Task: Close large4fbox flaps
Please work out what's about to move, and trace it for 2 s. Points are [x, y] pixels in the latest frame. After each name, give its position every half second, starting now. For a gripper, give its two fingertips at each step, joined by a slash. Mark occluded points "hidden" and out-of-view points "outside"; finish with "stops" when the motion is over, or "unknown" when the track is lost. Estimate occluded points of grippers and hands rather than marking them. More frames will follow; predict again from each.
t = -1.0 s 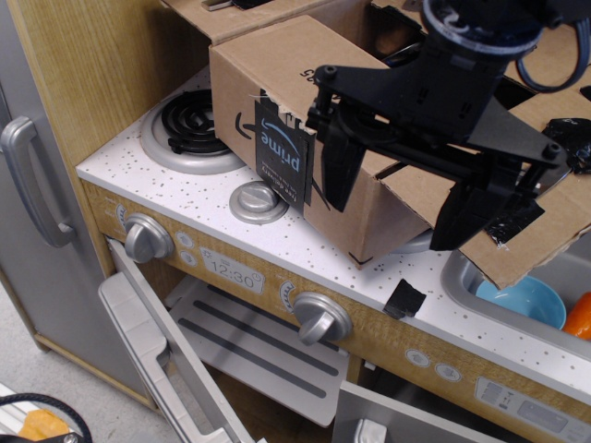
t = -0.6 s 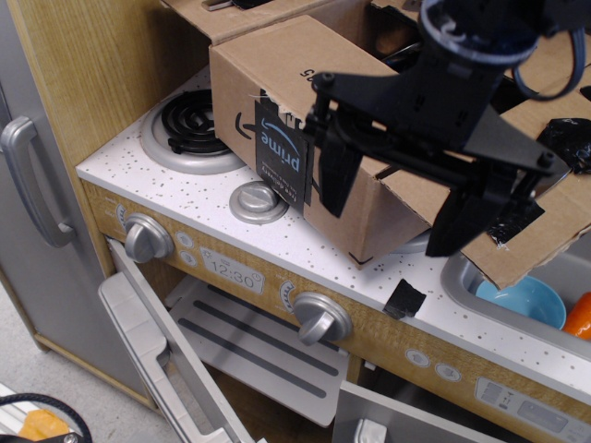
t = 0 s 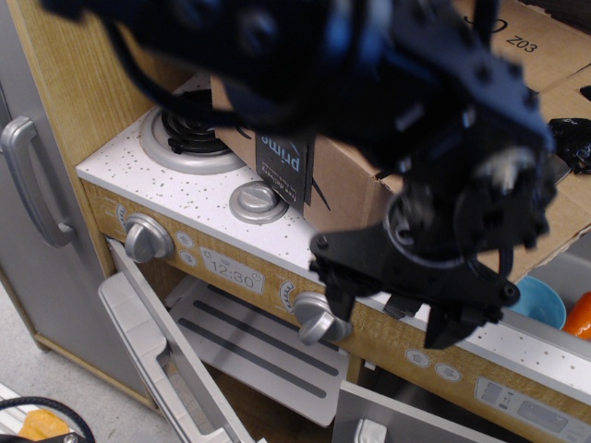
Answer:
black robot gripper: [343, 320]/[433, 348] [379, 316]/[465, 339] [424, 278]/[514, 301] [420, 180]/[510, 210] [361, 112]/[438, 158]

